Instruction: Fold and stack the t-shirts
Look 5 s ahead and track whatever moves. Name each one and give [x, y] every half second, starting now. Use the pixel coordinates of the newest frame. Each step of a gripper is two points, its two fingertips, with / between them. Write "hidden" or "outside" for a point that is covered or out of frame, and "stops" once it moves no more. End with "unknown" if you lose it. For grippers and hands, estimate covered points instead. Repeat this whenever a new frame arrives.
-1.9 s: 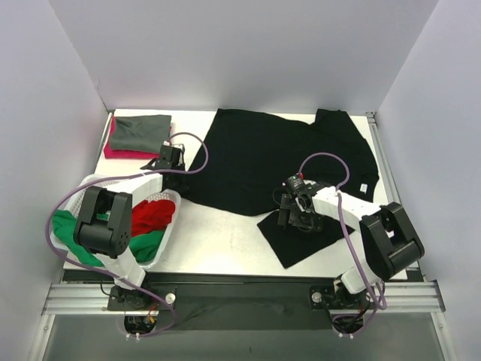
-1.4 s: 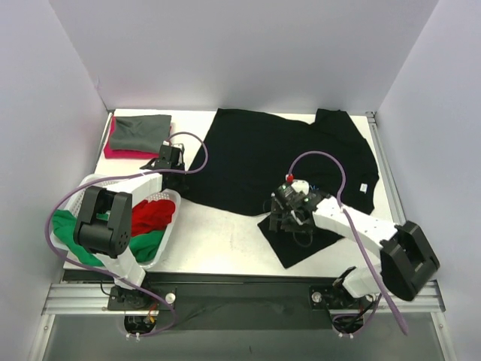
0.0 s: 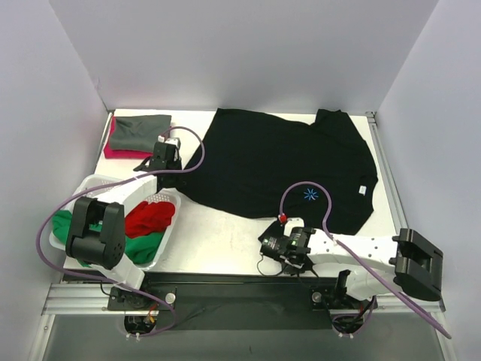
black t-shirt: [286, 174] [283, 177] [283, 176] [284, 172] [285, 167] [285, 162] [285, 159] [285, 157] [285, 158] [285, 158] [282, 161]
robot's left gripper: [180, 183]/[181, 183] [176, 184]/[178, 184] [181, 185]/[182, 185] [187, 175]/[188, 174] [189, 166]/[191, 166] [191, 153]/[192, 152] [193, 144]/[194, 143] [190, 140]/[203, 136] [207, 145]/[227, 144] [215, 161]/[233, 158] [207, 167]/[224, 162]
robot's right gripper: [295, 270]/[295, 270] [303, 276]/[303, 276] [309, 259]/[309, 259] [324, 224]/[324, 224] [329, 195]/[329, 195] [335, 170]/[335, 170] [341, 159]/[341, 159] [336, 147]/[344, 150] [330, 156]/[351, 162] [309, 188]/[328, 197] [306, 201]/[324, 211]

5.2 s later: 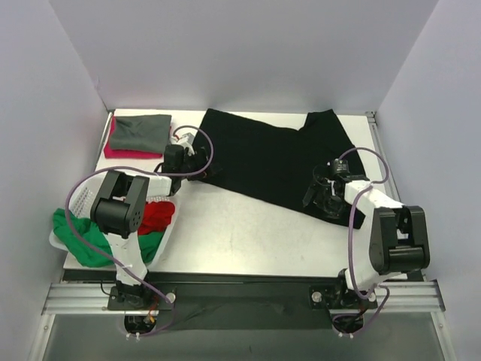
black t-shirt: [280, 162] [278, 167] [277, 171] [276, 175] [277, 179] [279, 184] [280, 189] [280, 198] [280, 204] stops
robot's left gripper: [205, 172]/[221, 167] [198, 186]/[216, 181] [189, 176]/[210, 173] [193, 173]/[213, 168] [203, 166]/[222, 161] [203, 172]/[221, 165] [207, 186]/[226, 179] [206, 200]/[226, 194] [202, 208]/[223, 203] [186, 184]/[208, 178] [177, 183]/[199, 176]
robot's right gripper: [306, 206]/[323, 216] [306, 223]/[323, 234] [319, 206]/[338, 218] [311, 188]/[330, 199] [302, 196]/[320, 206] [303, 207]/[321, 217] [316, 223]/[332, 237] [323, 234]/[340, 249] [331, 200]/[349, 214] [317, 157]/[329, 164] [294, 143]/[306, 150]

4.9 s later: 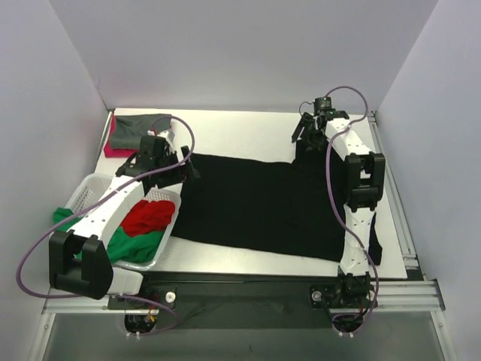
robot's left gripper: [177, 182]/[199, 176] [175, 185]/[197, 179] [176, 186]/[198, 180] [176, 186]/[199, 180] [176, 188]/[199, 181] [178, 180]/[200, 173] [179, 179]/[201, 172] [179, 179]/[201, 172] [178, 177]/[200, 170] [178, 175]/[200, 168] [182, 151]/[197, 148]
robot's right gripper: [295, 143]/[307, 150] [292, 144]/[304, 150] [272, 140]/[285, 146] [289, 129]/[302, 135] [311, 120]/[323, 126] [316, 125]/[325, 131] [316, 129]/[325, 135] [317, 131]/[325, 136] [320, 136]/[320, 137] [327, 142]/[327, 142] [332, 144]/[332, 144]

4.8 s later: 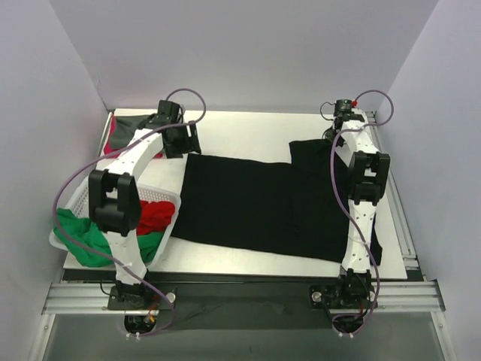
robot's left gripper: [182, 157]/[201, 152] [180, 156]/[191, 154] [182, 160]/[192, 159] [185, 157]/[194, 156] [191, 156]/[191, 156] stops
robot's right gripper: [331, 143]/[331, 143] [331, 144]/[331, 144] [331, 144]/[331, 144] [330, 145]/[330, 145] [327, 143]/[327, 143] [329, 123]/[329, 123] [327, 126]/[332, 131] [323, 130]/[330, 136] [321, 133]/[325, 137] [321, 133]/[321, 133] [324, 136]/[324, 136]

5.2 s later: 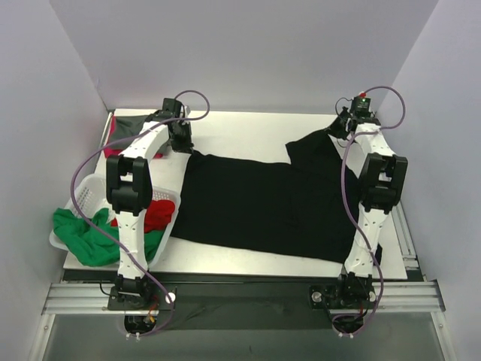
black t-shirt: [280, 203] [280, 202] [280, 201] [282, 198] [281, 203] [278, 210] [277, 216] stops
robot's left gripper: [193, 153]/[193, 153] [192, 153]/[192, 153] [193, 145]/[193, 145] [198, 141]/[198, 141] [189, 164]/[189, 164] [183, 173]/[183, 173] [179, 178]/[179, 178] [178, 184]/[178, 184] [167, 180]/[184, 178] [191, 178]/[209, 176] [195, 193]/[212, 188]
robot's right gripper: [327, 131]/[327, 131] [333, 133]/[333, 133] [347, 131]/[347, 131] [354, 130]/[354, 130] [355, 154]/[355, 154] [347, 197]/[347, 197] [349, 206]/[349, 206] [348, 218]/[348, 218] [347, 224]/[347, 224] [341, 222]/[356, 238] [332, 203]/[344, 214]

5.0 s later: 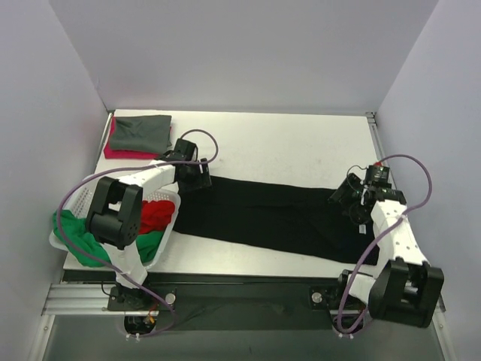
robot's left gripper: [195, 193]/[213, 188] [196, 193]/[213, 188] [195, 193]/[212, 188] [195, 193]/[212, 188] [195, 193]/[212, 188] [195, 193]/[212, 188] [195, 193]/[212, 188] [200, 189]/[217, 184] [198, 185]/[214, 179] [197, 182]/[213, 175] [198, 180]/[213, 173]
robot's right gripper: [331, 201]/[342, 212] [323, 191]/[332, 198] [317, 198]/[325, 203] [320, 204]/[320, 204] [313, 212]/[313, 212] [304, 219]/[304, 219] [294, 225]/[299, 227] [306, 202]/[323, 213] [353, 195]/[364, 205] [360, 189]/[368, 197] [361, 194]/[361, 195]

